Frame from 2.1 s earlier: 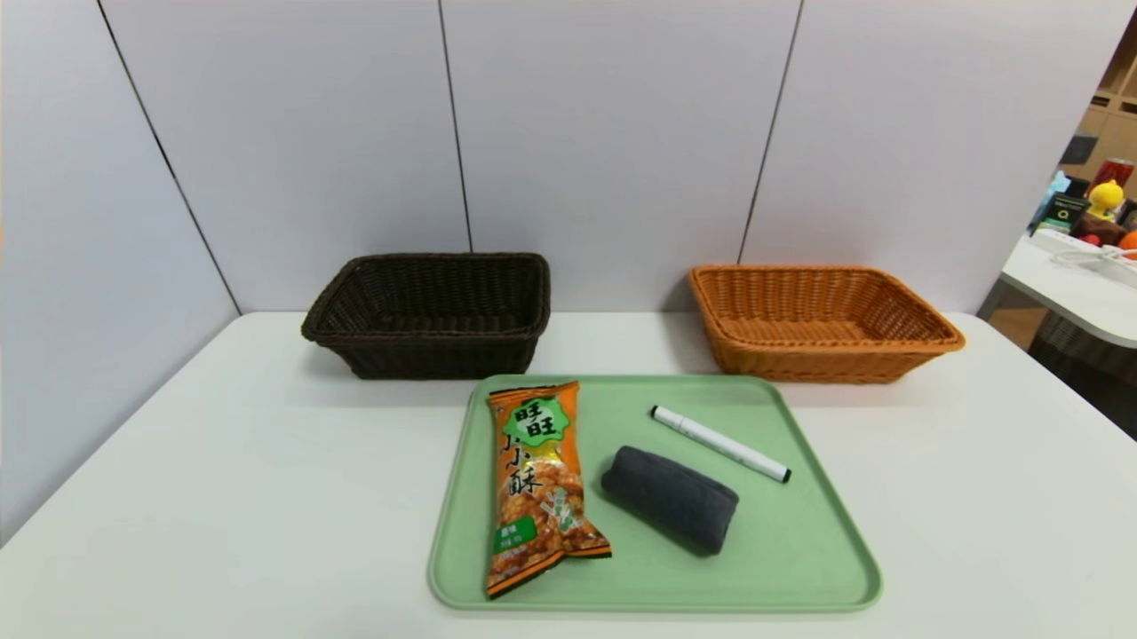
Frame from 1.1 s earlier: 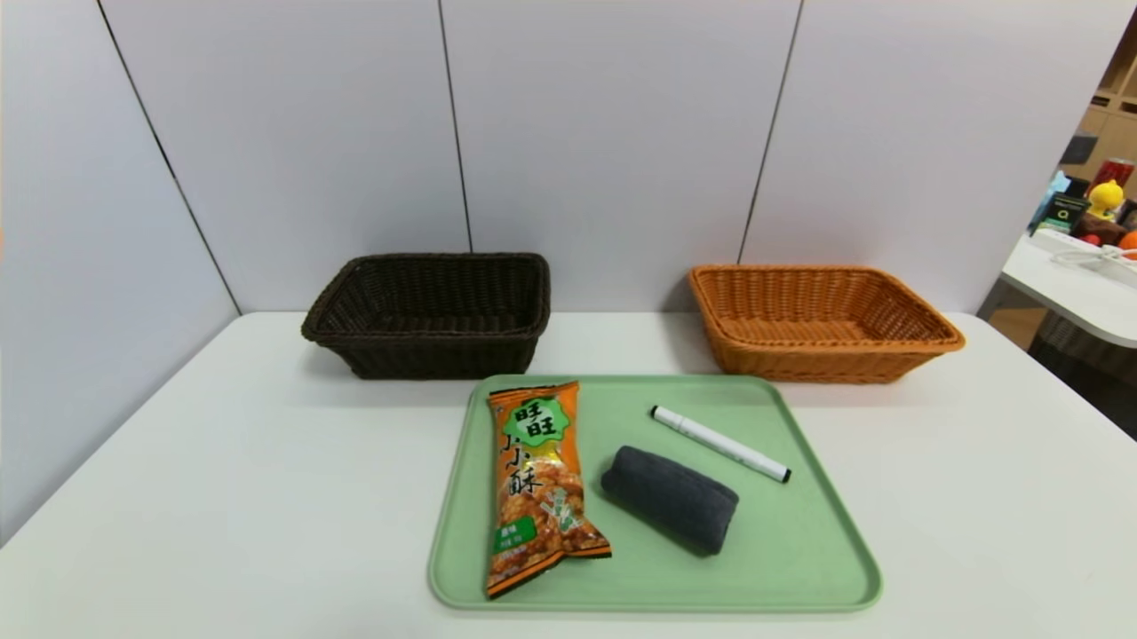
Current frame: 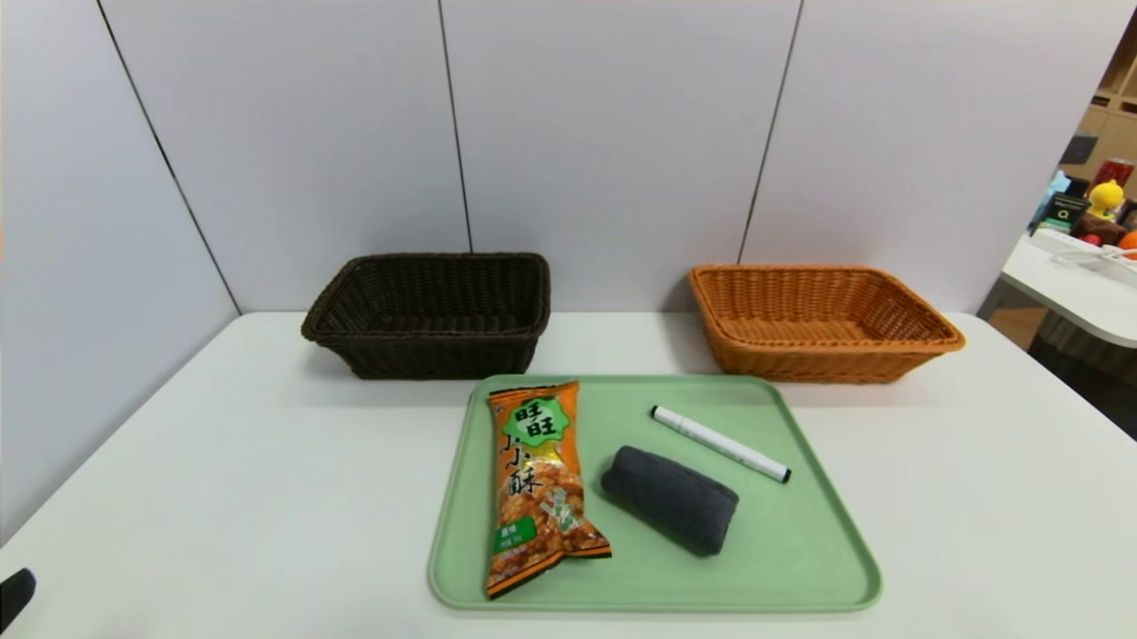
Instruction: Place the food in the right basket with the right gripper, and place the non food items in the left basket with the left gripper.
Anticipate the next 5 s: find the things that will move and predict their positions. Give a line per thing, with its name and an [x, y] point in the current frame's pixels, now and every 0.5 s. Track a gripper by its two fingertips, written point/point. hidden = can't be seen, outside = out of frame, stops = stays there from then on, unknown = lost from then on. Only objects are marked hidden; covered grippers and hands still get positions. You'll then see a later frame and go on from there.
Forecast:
left gripper: [32, 575]/[0, 557] [145, 498]/[24, 475] [224, 469]/[119, 442] [249, 467]/[150, 443] [274, 466]/[182, 443] [291, 466]/[202, 444] stops
right gripper: outside [1043, 486]/[1113, 454] [913, 431]/[993, 401] [768, 435]/[839, 404] [623, 439]/[685, 406] [523, 447]/[582, 415] [514, 461]/[579, 436] [502, 473]/[577, 454] [497, 479]/[579, 465] [496, 486]/[580, 474] [496, 495]/[582, 483]

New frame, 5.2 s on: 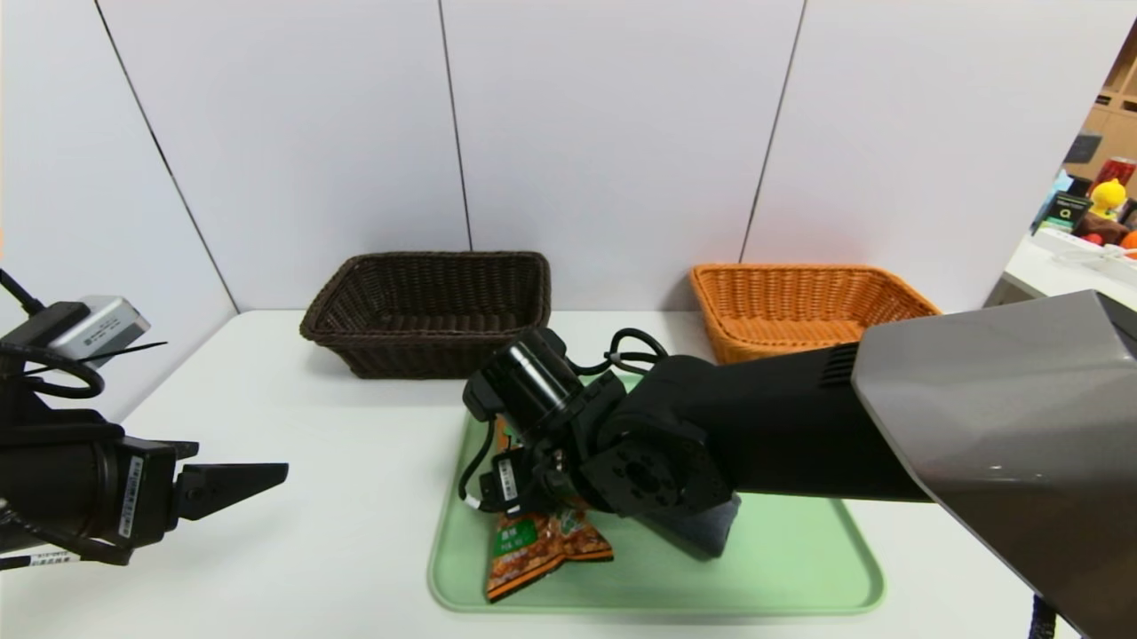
orange snack bag: [538, 485] [541, 488] [544, 489] [548, 471] [578, 391] [613, 318] [717, 274] [815, 246] [860, 226] [877, 218] [859, 238]
left gripper: [288, 470]/[199, 447] [287, 468]/[198, 445] [286, 467]/[197, 444] [285, 464]/[196, 442] [281, 462]/[192, 439] [278, 461]/[188, 437] [276, 463]/[184, 439] [274, 465]/[183, 441] [272, 474]/[181, 451] [272, 483]/[181, 458] [273, 494]/[182, 469]
right gripper: [496, 499]/[583, 486] [506, 496]/[571, 486] [516, 491]/[562, 484] [521, 469]/[567, 464] [553, 388]/[596, 382] [591, 313]/[632, 309] [694, 269]/[735, 265] [788, 244]/[831, 238] [833, 237]/[868, 216] [853, 237]/[877, 207] [843, 258]/[860, 227]

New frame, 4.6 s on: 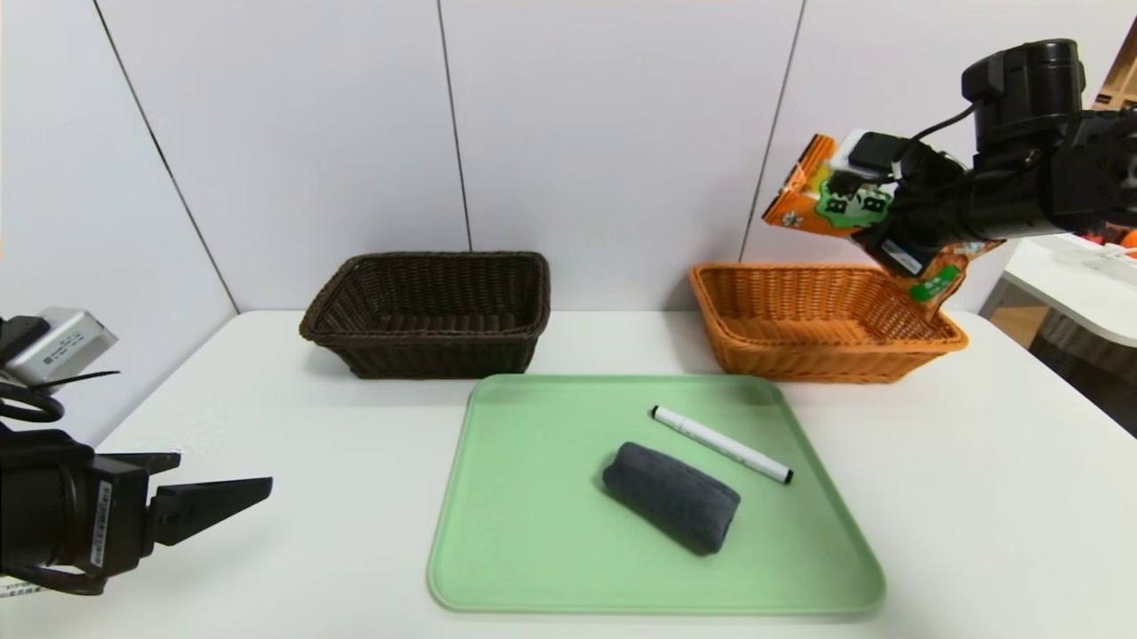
orange snack bag: [879, 217] [854, 243] [828, 270] [814, 287] [803, 298] [794, 305] stops
left gripper: [272, 485]/[181, 460] [273, 496]/[182, 471] [274, 508]/[183, 483] [274, 519]/[181, 493] [274, 518]/[182, 492] [274, 518]/[183, 492] [274, 515]/[184, 488] [278, 501]/[186, 475] [287, 486]/[198, 463] [305, 459]/[222, 445] [348, 429]/[269, 421]
right gripper: [856, 238]/[878, 206] [840, 264]/[855, 233] [824, 289]/[833, 259] [809, 302]/[818, 274] [799, 313]/[811, 279] [798, 319]/[816, 275] [809, 305]/[831, 258] [803, 291]/[842, 227] [801, 312]/[858, 257] [852, 385]/[931, 343] [909, 452]/[1002, 420]

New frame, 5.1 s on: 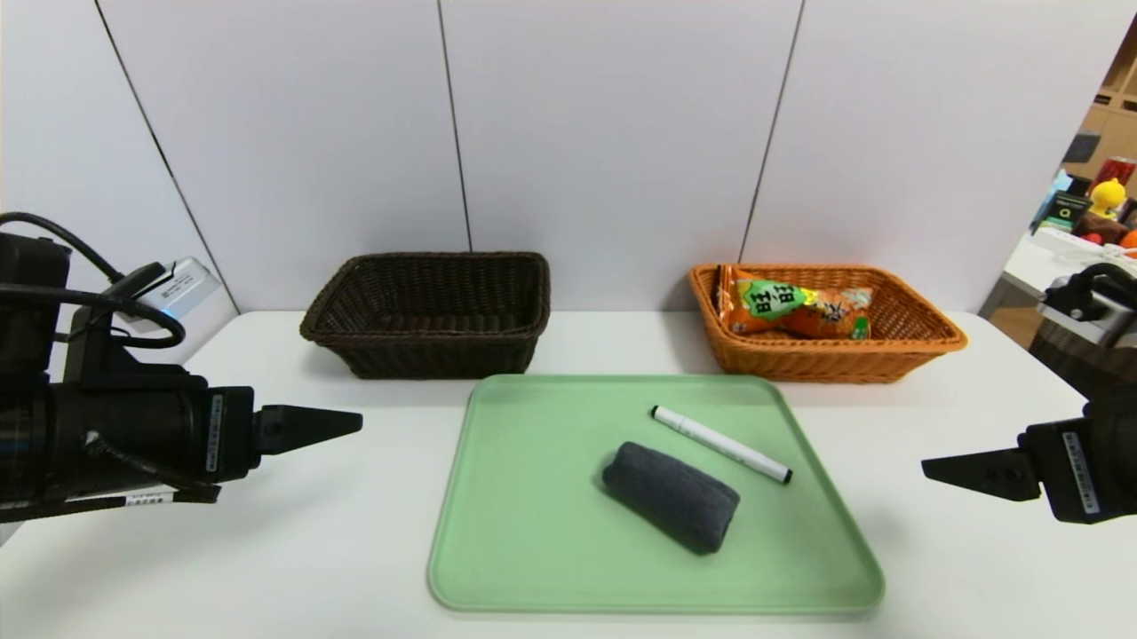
rolled dark gray towel: [672, 497] [672, 497] [672, 497] [672, 497] [672, 497] [672, 497] [672, 496] [675, 498] [647, 459] [590, 381] [533, 303]
left gripper: [362, 421]/[284, 414] [470, 397]/[405, 382] [586, 443]/[543, 406] [635, 491]/[617, 401] [676, 528]/[670, 427] [691, 553]/[694, 449] [700, 564]/[700, 462] [696, 545]/[696, 473] [663, 485]/[662, 437] [607, 402]/[603, 359] [551, 320]/[544, 280]
right gripper: [922, 467]/[1018, 438] [938, 476]/[1040, 449] [930, 476]/[1029, 449] [926, 487]/[1022, 459] [922, 490]/[1015, 464] [921, 499]/[1014, 472] [925, 504]/[1017, 477] [926, 504]/[1018, 477] [920, 496]/[1013, 470] [910, 482]/[1003, 457] [900, 467]/[993, 444]

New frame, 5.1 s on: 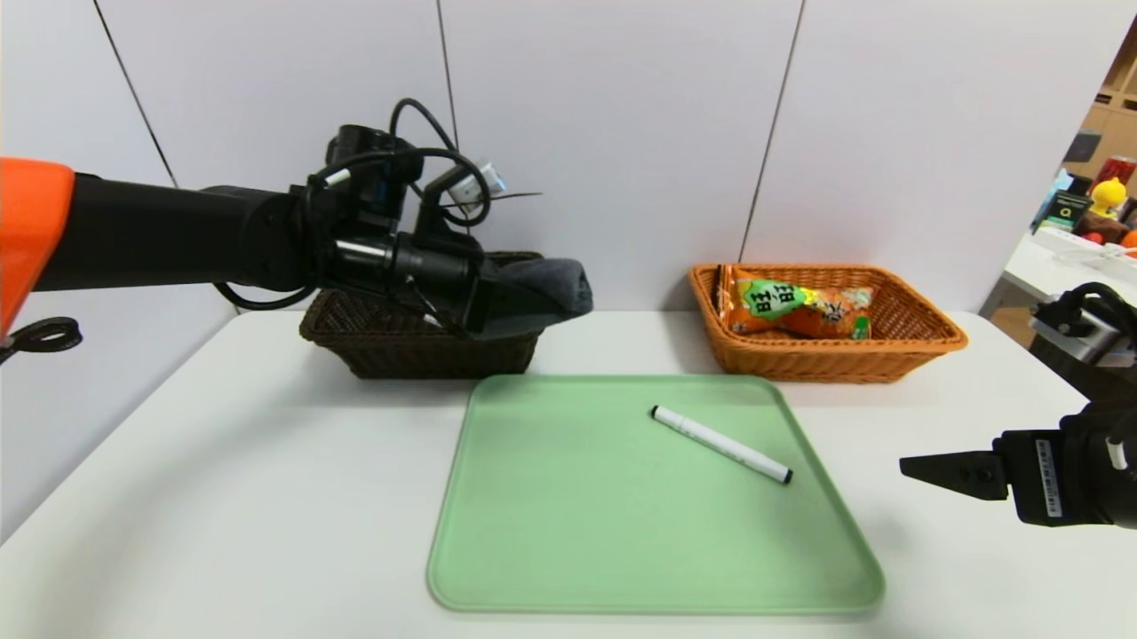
rolled dark gray towel: [526, 293] [492, 290] [457, 288] [433, 288] [447, 299] [461, 311] [469, 318] hidden hidden hidden [469, 318]
left gripper: [544, 309]/[537, 270] [513, 304]/[506, 269] [481, 300]/[476, 269] [458, 296]/[451, 267] [463, 291]/[450, 263] [469, 287]/[448, 258] [506, 299]/[481, 266] [591, 336]/[566, 292] [676, 373]/[651, 318] [721, 414]/[699, 351] [741, 450]/[725, 383]
right gripper: [899, 465]/[991, 442] [898, 473]/[991, 450] [898, 480]/[990, 457] [897, 486]/[990, 463] [897, 486]/[990, 463] [897, 486]/[990, 463] [901, 493]/[995, 470] [912, 509]/[1008, 488] [923, 525]/[1022, 506] [926, 530]/[1025, 513] [926, 534]/[1026, 517]

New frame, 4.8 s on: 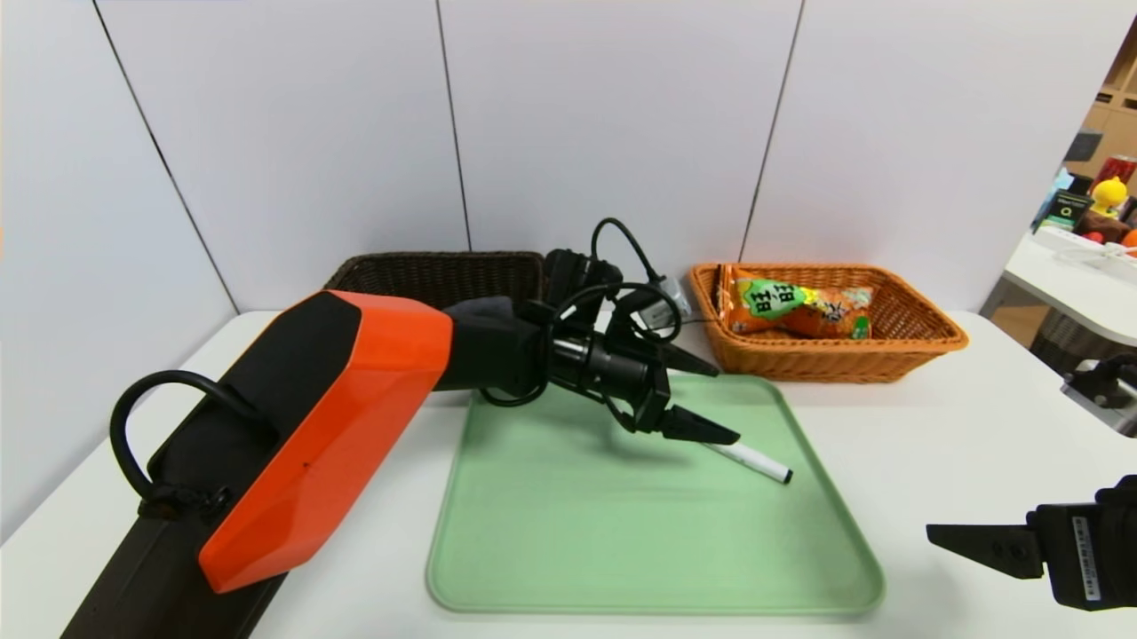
left gripper: [739, 438]/[719, 373] [743, 466]/[733, 396] [750, 472]/[741, 396] [731, 484]/[723, 404] [721, 487]/[714, 405] [721, 488]/[708, 412] [724, 487]/[710, 412] [725, 489]/[711, 415] [725, 490]/[711, 415] [722, 470]/[716, 426] [719, 454]/[719, 435]
right gripper: [926, 531]/[1025, 515] [927, 538]/[1027, 520] [929, 541]/[1029, 524] [929, 543]/[1030, 526] [935, 547]/[1038, 532] stops

